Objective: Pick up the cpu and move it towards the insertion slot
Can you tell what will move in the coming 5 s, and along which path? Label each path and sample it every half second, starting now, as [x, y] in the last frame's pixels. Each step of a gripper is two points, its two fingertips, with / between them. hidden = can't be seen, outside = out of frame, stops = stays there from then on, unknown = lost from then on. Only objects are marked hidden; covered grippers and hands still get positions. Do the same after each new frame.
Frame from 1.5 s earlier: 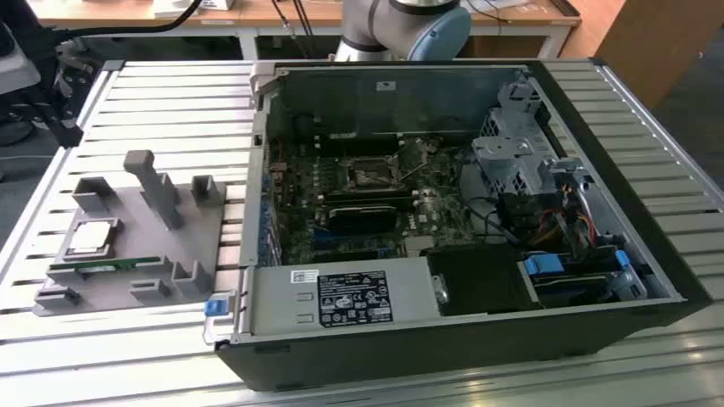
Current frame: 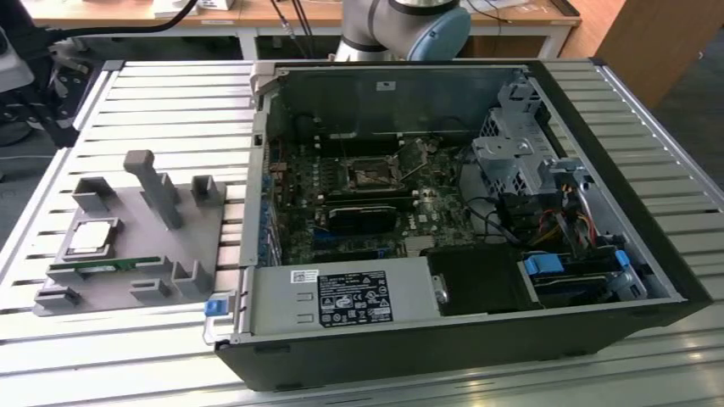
gripper: [74, 140]/[73, 140] [70, 140]/[70, 140] [68, 140]/[68, 140] [68, 140]/[67, 140] [67, 141]/[66, 141] [66, 141]/[66, 141] [65, 141]/[65, 141] [66, 142]/[65, 142] [66, 143]/[66, 143] [63, 144]/[62, 144] [57, 145]/[57, 145]

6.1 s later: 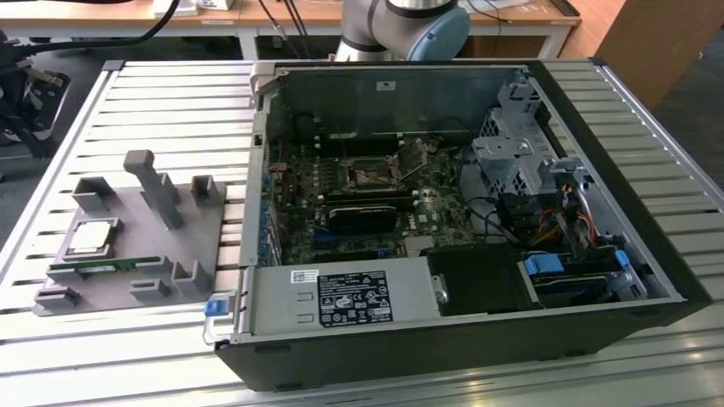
gripper: [53, 152]/[52, 152] [52, 155]/[52, 155] [62, 158]/[44, 159] [73, 161]/[38, 163] [82, 164]/[32, 166] [85, 167]/[29, 170] [85, 168]/[30, 172] stops

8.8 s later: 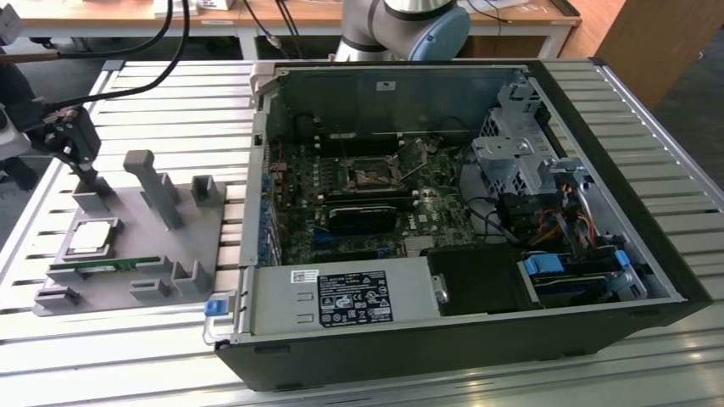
gripper: [93, 179]/[40, 182] [94, 180]/[41, 183] [94, 181]/[41, 184] [95, 181]/[42, 185] [95, 182]/[42, 185] [96, 184]/[44, 187] [98, 185]/[45, 188] [99, 187]/[47, 190] stops

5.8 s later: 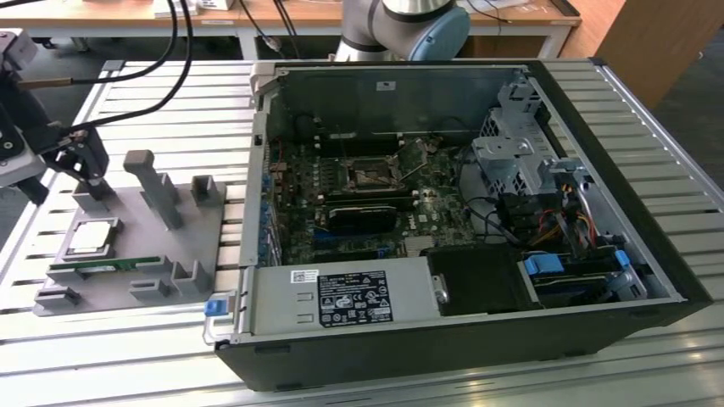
gripper: [101, 193]/[50, 196] [102, 195]/[51, 198] [102, 197]/[52, 200] [103, 198]/[52, 202] [103, 200]/[53, 204] [104, 203]/[55, 206] [105, 206]/[56, 209] [105, 209]/[57, 212] [106, 212]/[58, 215] [107, 215]/[59, 219] [108, 219]/[60, 222]

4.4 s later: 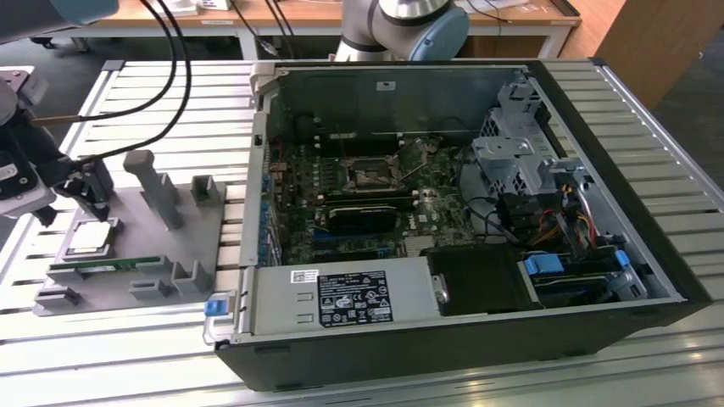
gripper: [106, 215]/[58, 218] [108, 218]/[60, 221] [109, 221]/[62, 224] [111, 224]/[64, 227] [112, 227]/[66, 231] [113, 229]/[67, 232] [113, 230]/[68, 233] [114, 231]/[69, 235] [115, 233]/[70, 236] stops

